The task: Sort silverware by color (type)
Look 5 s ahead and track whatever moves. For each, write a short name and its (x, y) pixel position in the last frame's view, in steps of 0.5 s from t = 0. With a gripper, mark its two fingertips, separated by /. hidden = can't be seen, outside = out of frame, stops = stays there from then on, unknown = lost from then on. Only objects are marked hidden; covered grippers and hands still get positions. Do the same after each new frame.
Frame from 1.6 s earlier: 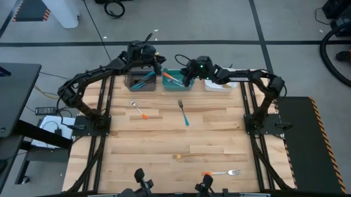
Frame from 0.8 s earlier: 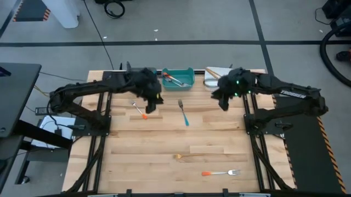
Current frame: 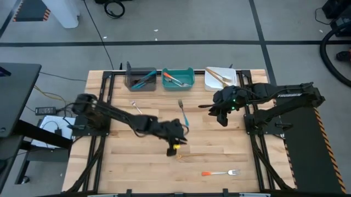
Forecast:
gold fork: (188, 156) (188, 156) (188, 156) (188, 156) (188, 156) hidden hidden (190, 75) (188, 68) (188, 63) (194, 62)
robot's left gripper: (187, 140)/(187, 143) (185, 150)/(184, 153) (185, 152)/(184, 155) (184, 153)/(184, 156) (182, 151)/(182, 152) (184, 140)/(184, 140) (189, 100)/(190, 100) (190, 76)/(190, 76) (187, 69)/(188, 70) (186, 66)/(186, 67) (184, 65)/(184, 65)
robot's right gripper: (209, 115)/(210, 111) (209, 116)/(209, 112) (209, 114)/(209, 111) (209, 114)/(209, 111) (209, 114)/(209, 110) (207, 112)/(207, 109) (208, 102)/(209, 99) (197, 78)/(199, 75) (191, 66)/(194, 64) (189, 60)/(192, 58) (190, 55)/(190, 55)

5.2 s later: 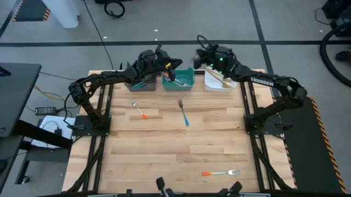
gold fork: (205, 66) (218, 77) (217, 79) (216, 82) (216, 83) (216, 83) (216, 83) hidden hidden hidden hidden
robot's left gripper: (182, 60)/(182, 62) (169, 54)/(171, 55) (168, 55)/(169, 57) (167, 58)/(168, 60) (159, 74)/(161, 76) (145, 94)/(147, 96) (134, 107)/(136, 107) (136, 107)/(139, 106) stops
robot's right gripper: (195, 52)/(196, 52) (209, 65)/(209, 64) (220, 71)/(221, 70) (221, 72)/(223, 69) (215, 74)/(218, 72) (211, 81)/(213, 78) (211, 87)/(213, 84) (209, 91)/(211, 88) (208, 93)/(210, 90) stops

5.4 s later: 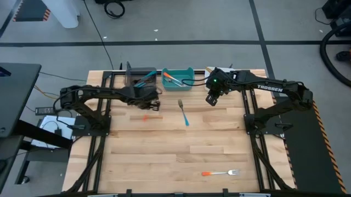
small orange-handled fork: (147, 109) (166, 70) (171, 63) (175, 69) (175, 75) (174, 79) hidden hidden (174, 81) stops
robot's left gripper: (148, 106)/(148, 106) (169, 64)/(169, 64) (172, 60)/(173, 61) (177, 67)/(177, 68) (176, 68)/(177, 70) (178, 68)/(179, 69) (177, 77)/(177, 78) (182, 91)/(183, 91) (183, 105)/(185, 105) (181, 108)/(183, 107) (181, 108)/(183, 107)
robot's right gripper: (208, 94)/(210, 91) (205, 90)/(207, 88) (205, 89)/(206, 87) (204, 89)/(206, 87) (204, 89)/(206, 87) (204, 91)/(206, 89) (207, 102)/(209, 100) (207, 107)/(209, 105) stops

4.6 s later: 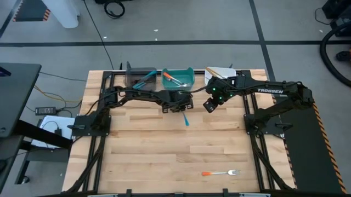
blue-handled fork: (183, 112) (183, 112) (184, 112) (175, 109) (167, 105) (146, 79) (140, 72) (140, 72) (142, 80) stops
robot's left gripper: (181, 108)/(183, 108) (181, 108)/(183, 107) (181, 110)/(183, 109) (173, 110)/(174, 110) (171, 107)/(171, 107) (154, 78)/(154, 78) (142, 65)/(142, 65) (144, 70)/(144, 70) (144, 72)/(145, 73) (149, 76)/(150, 78) (150, 87)/(151, 89)
robot's right gripper: (207, 106)/(210, 104) (207, 105)/(210, 103) (207, 105)/(209, 103) (207, 105)/(209, 103) (207, 105)/(209, 103) (207, 105)/(209, 103) (208, 102)/(210, 99) (210, 94)/(213, 93) (212, 91)/(215, 89) stops

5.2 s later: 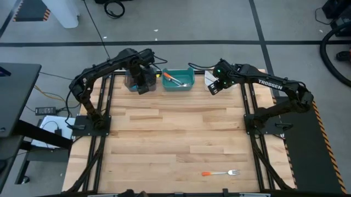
large orange-handled fork: (221, 173) (221, 173) (221, 173) (221, 173) (221, 173) (221, 173) (219, 169) (213, 152) (203, 132) (197, 123) (191, 115)
robot's left gripper: (144, 88)/(145, 90) (137, 86)/(138, 88) (141, 92)/(142, 95) (144, 105)/(145, 107) (141, 111)/(142, 114) (142, 119)/(142, 122) (142, 117)/(143, 120) (146, 113)/(147, 116) (143, 104)/(145, 107) (141, 95)/(142, 98) (146, 82)/(147, 85)
robot's right gripper: (215, 87)/(217, 86) (212, 91)/(214, 89) (207, 107)/(209, 104) (217, 138)/(218, 135) (230, 166)/(230, 162) (227, 175)/(227, 172) (224, 170)/(225, 167) (217, 159)/(217, 158) (201, 125)/(201, 125) (196, 115)/(196, 114) (188, 109)/(188, 106)

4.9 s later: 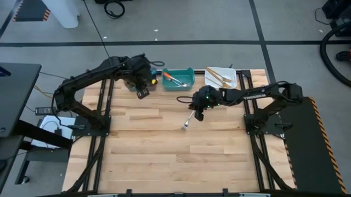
robot's left gripper: (144, 84)/(145, 87) (148, 80)/(149, 82) (148, 80)/(149, 82) (148, 79)/(150, 81) (149, 78)/(151, 80) (149, 78)/(151, 80) (147, 75)/(149, 77) stops
robot's right gripper: (188, 109)/(189, 106) (186, 117)/(185, 115) (190, 117)/(189, 114) (191, 116)/(190, 114) (190, 120)/(189, 118) (189, 116)/(189, 116) (187, 108)/(187, 108) (187, 109)/(186, 106) (186, 110)/(186, 106) (186, 111)/(186, 108) (185, 114)/(185, 111)

